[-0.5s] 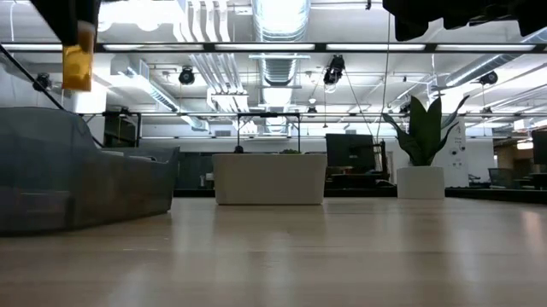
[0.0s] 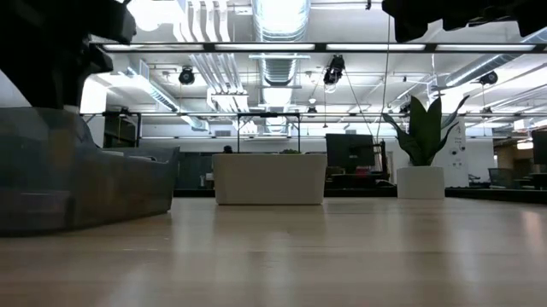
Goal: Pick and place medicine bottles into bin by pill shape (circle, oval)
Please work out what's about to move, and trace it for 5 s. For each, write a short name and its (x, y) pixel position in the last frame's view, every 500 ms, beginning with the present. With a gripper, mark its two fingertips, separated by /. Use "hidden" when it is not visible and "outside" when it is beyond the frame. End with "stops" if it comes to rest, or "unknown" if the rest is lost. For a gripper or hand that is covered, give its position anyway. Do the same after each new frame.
amber medicine bottle: (59, 148) (59, 164) (60, 180) stops
robot's left gripper: (72, 123)/(63, 123) (88, 148)/(80, 149) (83, 150)/(72, 150) (76, 157)/(64, 157) (77, 157)/(57, 158) (115, 108)/(94, 102) (209, 26)/(203, 24) (192, 22)/(191, 22) (158, 22)/(157, 22) (130, 29)/(130, 29) (125, 38)/(125, 38)
robot's right gripper: outside/(386, 2) outside/(386, 2) outside/(387, 2) outside/(387, 3) outside/(387, 3) outside/(387, 2) outside/(384, 4) (397, 6)/(385, 13) (415, 17)/(404, 24) (437, 19)/(426, 26) (450, 31)/(437, 37)

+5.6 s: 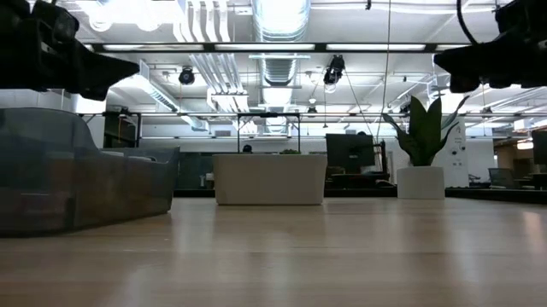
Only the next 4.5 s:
robot's right gripper: (444, 64)/(437, 67) (445, 81)/(438, 85) stops

